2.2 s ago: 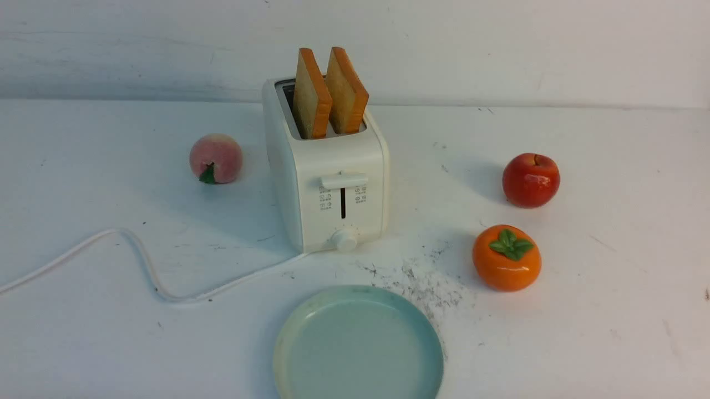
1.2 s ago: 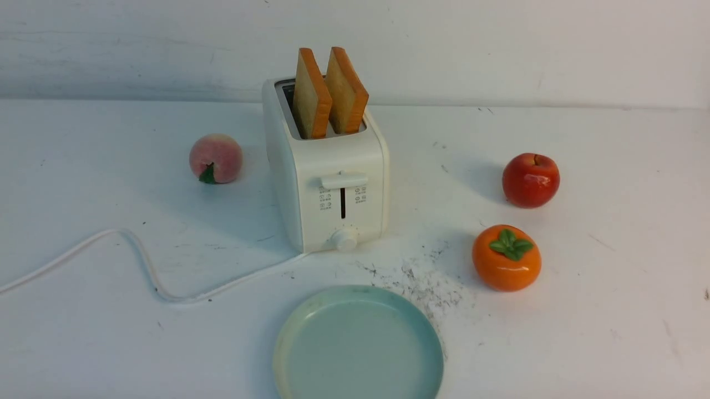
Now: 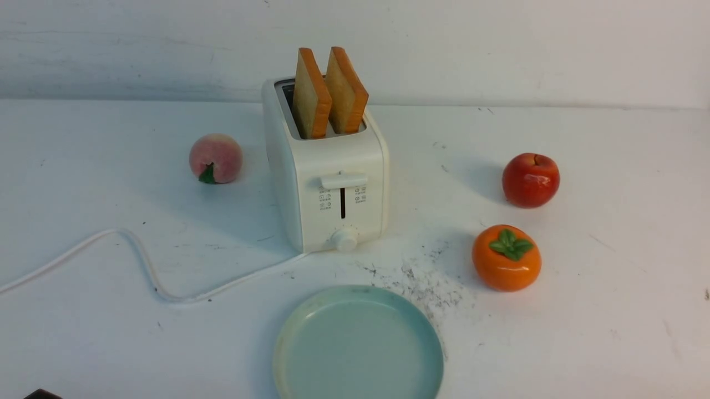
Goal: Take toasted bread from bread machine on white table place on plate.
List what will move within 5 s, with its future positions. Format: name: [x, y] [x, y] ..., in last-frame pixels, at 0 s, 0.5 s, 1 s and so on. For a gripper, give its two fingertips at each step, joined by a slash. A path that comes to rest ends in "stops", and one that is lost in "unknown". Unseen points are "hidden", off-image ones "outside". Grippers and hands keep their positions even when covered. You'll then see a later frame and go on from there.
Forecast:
toasted bread slice: [346, 96] [346, 96] [346, 96] [346, 96] [346, 96] [346, 96] [347, 95] [397, 67] [480, 21] [443, 173] [364, 341]
robot's left gripper: outside outside [116, 314]/[116, 314] [182, 339]/[182, 339] [182, 333]/[182, 333] [179, 326]/[180, 325] stops
robot's right gripper: outside outside [648, 226]/[649, 225] [413, 140]/[414, 139] [363, 63]/[374, 62] [345, 86]/[375, 84] [348, 108]/[368, 106] [383, 49]/[393, 47] outside [470, 279]/[481, 277] [377, 322]/[384, 323]

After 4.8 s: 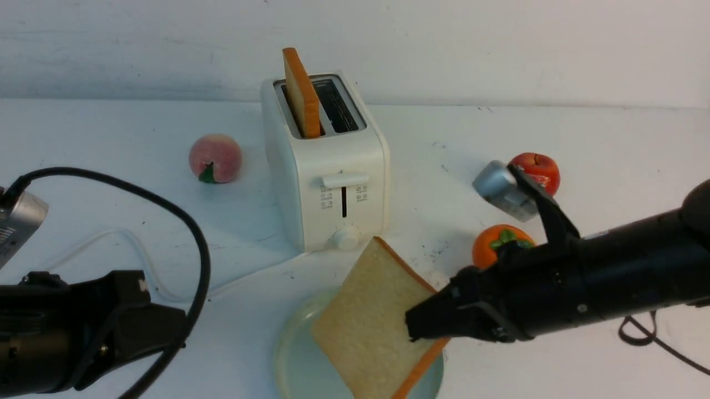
toasted bread slice: [380, 326] [352, 355] [362, 361] stops
toasted bread slice: [302, 98] [302, 98] [302, 98] [302, 98] [302, 98] [302, 98] [302, 98] [303, 93] [298, 34] [328, 43] [316, 261]
robot's left gripper: [177, 331]/[183, 327] [174, 323]/[181, 318] [170, 310]/[178, 304] [208, 265]/[215, 259] [296, 165]/[296, 165] [331, 88]/[343, 87] [287, 92]/[334, 94] [290, 85]/[320, 92] [303, 45]/[313, 47] outside [310, 274]/[322, 280]
robot's right gripper: [410, 324]/[419, 325] [369, 359]/[384, 359] [394, 339]/[430, 317] [530, 254]/[548, 244] outside outside outside outside outside outside outside

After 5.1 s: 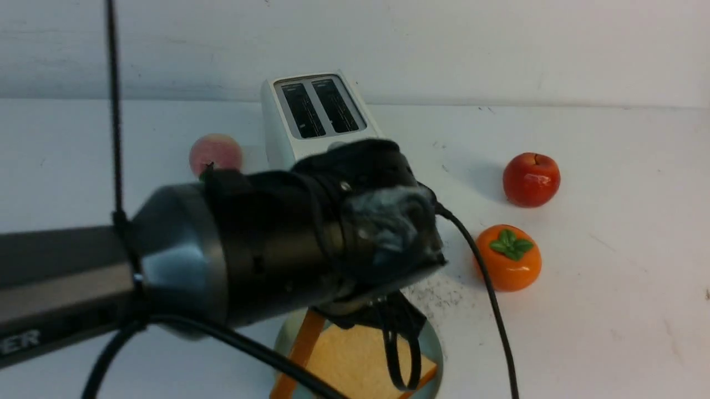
toasted bread slice: [307, 337] [327, 328] [280, 302] [313, 322] [330, 334] [339, 339] [344, 341] stops
robot's left gripper: [317, 291]/[328, 297] [348, 279]/[359, 286] [279, 243]/[290, 251] [320, 276]/[330, 283] [340, 296]/[350, 303] [356, 291]/[391, 313] [377, 246]/[426, 258] [430, 194]/[430, 194] [432, 196]/[433, 196] [415, 219]/[415, 219] [404, 228]/[405, 228]

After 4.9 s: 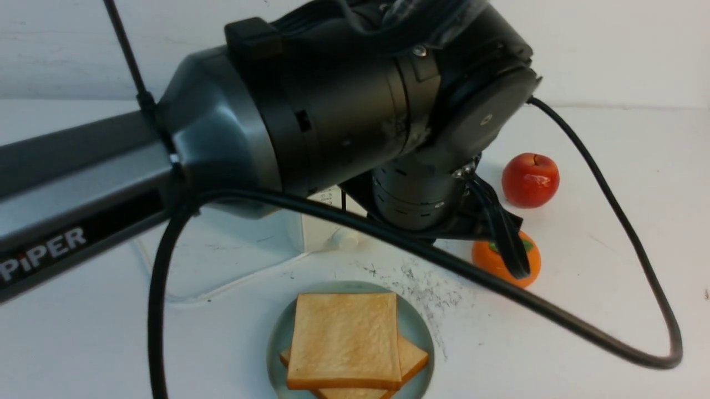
robot's left gripper: [406, 231]/[406, 231] [346, 111]/[347, 111] [191, 375]/[191, 375] outside outside outside [78, 329]/[82, 330] outside outside stops

